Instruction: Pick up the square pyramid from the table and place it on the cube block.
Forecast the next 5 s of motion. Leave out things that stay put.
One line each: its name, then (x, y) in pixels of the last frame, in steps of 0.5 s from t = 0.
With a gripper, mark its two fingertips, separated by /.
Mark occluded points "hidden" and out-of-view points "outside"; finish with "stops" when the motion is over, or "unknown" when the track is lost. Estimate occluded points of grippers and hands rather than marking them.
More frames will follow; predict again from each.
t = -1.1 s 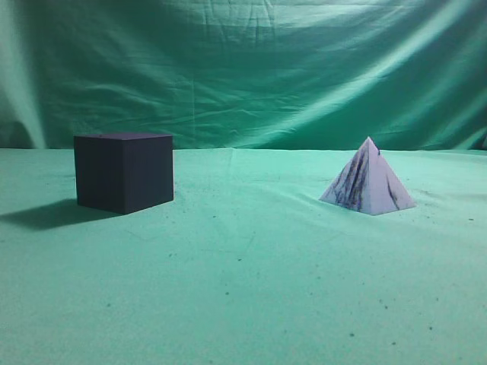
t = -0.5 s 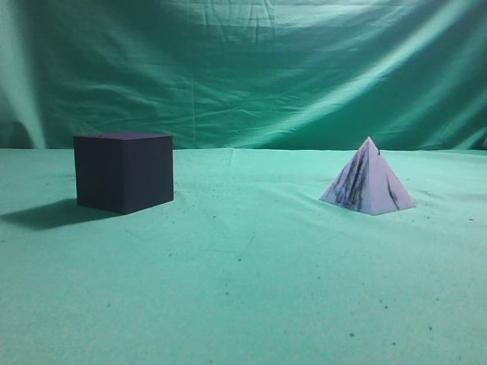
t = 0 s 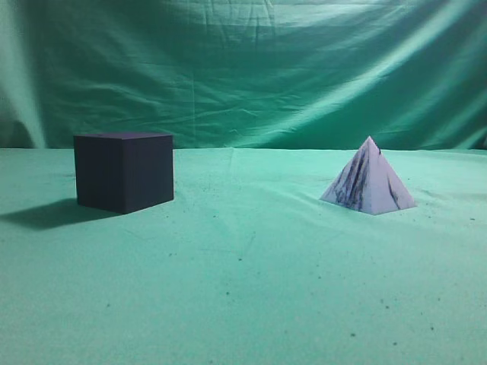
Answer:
marbled white square pyramid: (368, 181) (368, 181) (368, 181) (368, 181) (368, 181) (366, 181) (370, 179) (292, 143) (186, 97) (118, 76) (119, 96)
black robot gripper: outside outside outside outside (346, 131)/(419, 125) (341, 196)/(399, 178) (351, 202)/(397, 183) (272, 164)/(320, 146) (162, 117)/(213, 101) (93, 96)/(146, 80) (92, 117)/(151, 100)

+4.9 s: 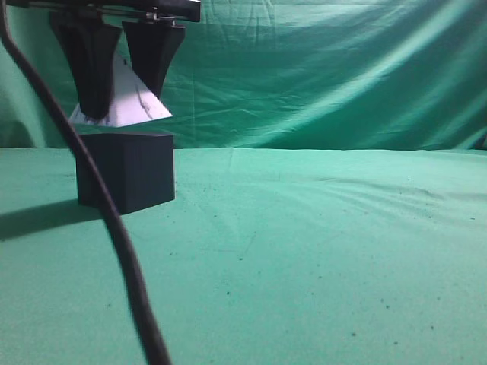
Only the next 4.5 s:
marbled white square pyramid: (119, 94) (118, 107) stops
black robot gripper: (96, 116)/(148, 100) (75, 119)/(162, 102) outside outside outside outside outside outside outside outside

